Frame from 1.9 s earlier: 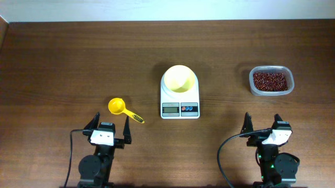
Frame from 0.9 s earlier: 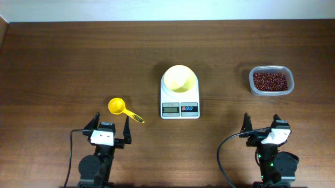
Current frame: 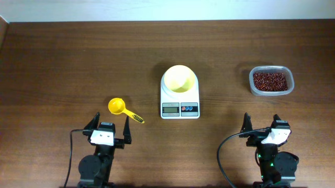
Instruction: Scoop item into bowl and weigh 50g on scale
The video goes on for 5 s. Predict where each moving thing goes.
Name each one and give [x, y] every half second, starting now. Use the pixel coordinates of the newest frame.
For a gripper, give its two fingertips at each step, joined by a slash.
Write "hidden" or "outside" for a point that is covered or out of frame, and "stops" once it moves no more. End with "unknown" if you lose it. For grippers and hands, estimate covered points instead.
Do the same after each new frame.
yellow measuring scoop: [123, 110] [123, 110] [123, 110] [123, 110] [123, 110] [123, 110] [123, 110] [123, 110] [123, 110] [123, 109] [123, 99]
robot's left gripper: [99, 114]/[127, 117] [97, 113]/[125, 115] [81, 112]/[113, 110] [68, 106]/[101, 101] [94, 93]/[123, 93] [98, 109]/[117, 91] [104, 121]/[117, 103] [109, 121]/[116, 109] [111, 114]/[115, 107] [113, 112]/[113, 112] [110, 97]/[110, 97]

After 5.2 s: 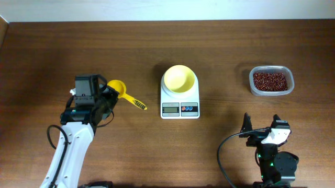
yellow measuring scoop: [123, 93] [127, 93] [126, 79] [126, 65] [138, 96] [139, 90] [140, 86] [141, 83] [143, 83] [154, 86] [165, 90]
robot's left gripper: [114, 95]/[114, 95] [116, 93]/[116, 93] [118, 88]/[118, 88] [109, 72]/[109, 72] [129, 102]/[129, 102] [131, 93]/[131, 93] [132, 89]/[132, 89] [132, 88]/[132, 88] [132, 89]/[132, 89] [147, 93]/[147, 93] [159, 98]/[159, 98]
robot's right gripper: [247, 114]/[274, 115] [247, 114]/[274, 115] [247, 114]/[274, 115] [247, 114]/[274, 115] [247, 114]/[274, 115] [247, 114]/[274, 115] [239, 113]/[262, 111] [242, 111]/[254, 111] [227, 99]/[237, 103] [197, 103]/[202, 101] [184, 107]/[187, 105]

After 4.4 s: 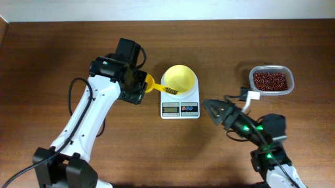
yellow measuring scoop: [152, 85] [163, 90] [174, 94] [180, 96] [180, 96] [180, 96] [180, 96] [186, 93] [207, 80] [216, 72] [226, 68]
robot's left gripper: [144, 93]/[144, 93] [157, 97]/[157, 97] [168, 96]/[168, 96] [169, 98]/[169, 98] [170, 97]/[170, 97] [170, 97]/[170, 97] [170, 97]/[170, 97] [154, 103]/[172, 85] [128, 84]/[151, 67] [127, 83]/[152, 69] [128, 83]/[154, 70]
robot's right gripper: [204, 102]/[209, 101] [185, 107]/[188, 105] [184, 104]/[186, 104] [187, 101]/[188, 101] [187, 101]/[188, 101] [186, 102]/[187, 102] [186, 103]/[186, 103] [188, 101]/[188, 101] [221, 85]/[221, 85] [226, 79]/[226, 79] [235, 69]/[235, 69]

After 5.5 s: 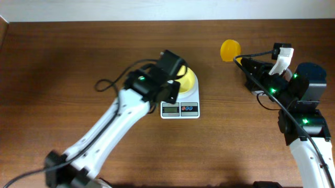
yellow measuring scoop: [236, 56] [237, 55] [238, 55] [239, 55] [239, 55] [239, 55] [239, 55] [239, 55] [239, 55] [241, 50] [248, 36]
robot's left gripper: [165, 89]/[165, 89] [185, 120]/[185, 120] [175, 113]/[175, 113] [178, 112]/[178, 112] [185, 109]/[185, 109] [187, 107]/[187, 107] [187, 108]/[187, 108] [185, 108]/[185, 108] [184, 109]/[184, 109] [176, 83]/[176, 83] [95, 44]/[95, 44]
robot's right gripper: [243, 60]/[244, 60] [245, 59]/[245, 59] [245, 59]/[245, 59] [246, 59]/[246, 59] [246, 59]/[246, 59] [246, 59]/[246, 59] [246, 59]/[246, 59] [246, 59]/[246, 59] [246, 59]/[246, 59] [248, 54]/[248, 54] [252, 39]/[252, 39]

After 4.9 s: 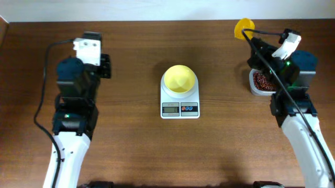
yellow measuring scoop: [249, 36] [245, 37] [242, 45] [241, 52] [237, 64] [242, 71] [263, 74] hidden hidden hidden hidden
robot's left gripper: [98, 44]/[98, 44] [97, 49]/[97, 49] [116, 69]/[131, 79] [135, 86]/[150, 113] [139, 86]/[152, 111] [141, 87]/[154, 112] stops
robot's right gripper: [253, 39]/[253, 39] [250, 39]/[250, 39] [247, 46]/[247, 46] [248, 54]/[248, 54] [239, 66]/[239, 66] [243, 67]/[243, 67] [279, 77]/[279, 77] [272, 79]/[272, 79] [277, 79]/[277, 79] [276, 82]/[276, 82] [274, 83]/[274, 83]

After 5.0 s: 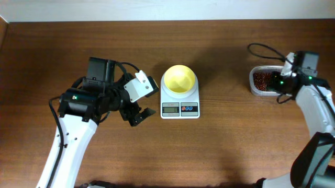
yellow measuring scoop: hidden [272, 84] [272, 84] [274, 84] [275, 85] [281, 87] [278, 86] [278, 85] [283, 85] [283, 83] [282, 83]
robot's right gripper: [274, 83]/[274, 83] [273, 86]/[273, 86] [274, 86]/[275, 86] [275, 90]/[275, 90] [277, 89]/[277, 89] [286, 91]/[286, 91] [284, 90]/[284, 90] [283, 89]/[283, 89] [287, 88]/[287, 88] stops

